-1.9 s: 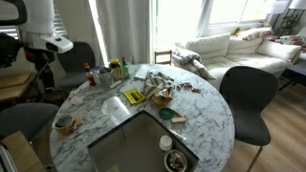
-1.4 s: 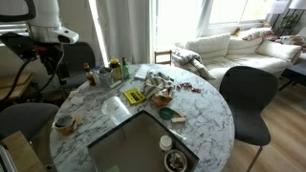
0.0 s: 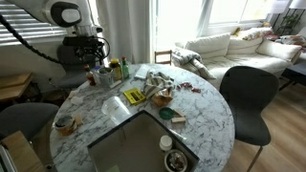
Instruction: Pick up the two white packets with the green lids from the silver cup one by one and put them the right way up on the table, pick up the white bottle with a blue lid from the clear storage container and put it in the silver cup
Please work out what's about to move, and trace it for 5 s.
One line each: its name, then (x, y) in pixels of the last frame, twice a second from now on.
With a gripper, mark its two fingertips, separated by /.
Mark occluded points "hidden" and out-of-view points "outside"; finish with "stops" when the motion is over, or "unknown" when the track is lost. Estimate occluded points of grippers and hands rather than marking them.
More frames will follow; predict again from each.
white packet with green lid: (107, 75) (107, 75) (107, 75) (107, 75) (107, 75) (107, 75) (107, 75) (107, 74) (107, 74) (107, 71) (109, 63)
gripper: (101, 65)/(86, 64) (105, 64)/(90, 66) (105, 62)/(91, 66) (106, 64)/(93, 67) (112, 65)/(99, 69) (113, 68)/(102, 73) (112, 71)/(107, 73) (112, 69)/(108, 71) (112, 68)/(108, 70) (110, 69)/(107, 70) (110, 56)/(107, 58)

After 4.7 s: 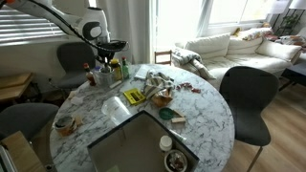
white packet with green lid: (107, 70) (111, 58) (119, 64) (118, 85) (117, 91) stops
gripper: (109, 66)/(107, 67) (111, 49)/(109, 50) (118, 52)/(114, 54) (120, 79)/(117, 79) (118, 88)/(114, 88) (119, 85)/(111, 86) (114, 65)/(101, 70) (112, 60)/(100, 66) (112, 60)/(100, 66) (112, 61)/(101, 67) (113, 66)/(106, 70)

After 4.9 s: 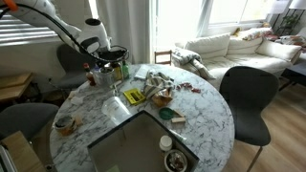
gripper: (113, 65)/(105, 69) (112, 68)/(109, 70) (112, 66)/(109, 67) (111, 66)/(109, 67) (110, 67)/(106, 69) (109, 68)/(107, 69) (113, 67)/(105, 71) (111, 66)/(108, 68) (110, 60)/(110, 60) (112, 56)/(108, 58) (116, 62)/(107, 68)

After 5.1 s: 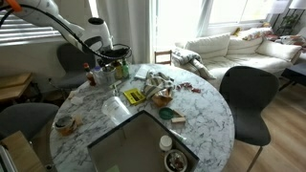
white packet with green lid: (108, 74) (108, 74) (109, 73) (110, 70) (115, 55) (117, 62) (115, 79) (118, 89) (122, 92) (124, 94) (124, 94)
gripper: (116, 63)/(107, 69) (114, 67)/(107, 71) (111, 69)/(109, 70) (113, 62)/(110, 63) (114, 44)/(111, 46) (118, 51)/(115, 53) (107, 63)/(105, 64) (106, 71)/(103, 72) (108, 67)/(101, 69) (120, 71)/(106, 74) (123, 70)/(109, 73)

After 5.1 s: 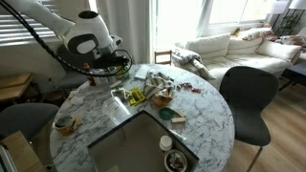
white packet with green lid: (124, 94) (124, 94) (124, 94) (124, 94) (124, 94) (124, 94) (124, 93) (124, 92) (122, 88) (121, 85) (119, 86)
gripper: (124, 70)/(111, 72) (132, 76)/(118, 73) (134, 90)/(121, 84) (136, 93)/(124, 88) (136, 96)/(126, 90) (135, 97)/(127, 93) (133, 96)/(131, 95) (133, 93)/(133, 92) (131, 84)/(131, 84) (125, 80)/(125, 80) (118, 81)/(118, 80)

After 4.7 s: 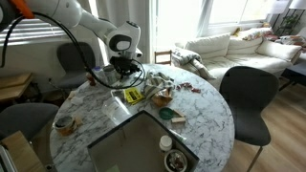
white packet with green lid: (120, 84) (118, 87) (117, 88) stops
gripper: (122, 80)/(122, 79) (118, 81)/(117, 81) (120, 80)/(119, 80) (117, 80)/(116, 80) (115, 79)/(115, 79) (119, 80)/(119, 80) (120, 81)/(119, 81) (118, 80)/(118, 80) (120, 81)/(115, 81) (124, 69)/(111, 70) (120, 60)/(107, 61)

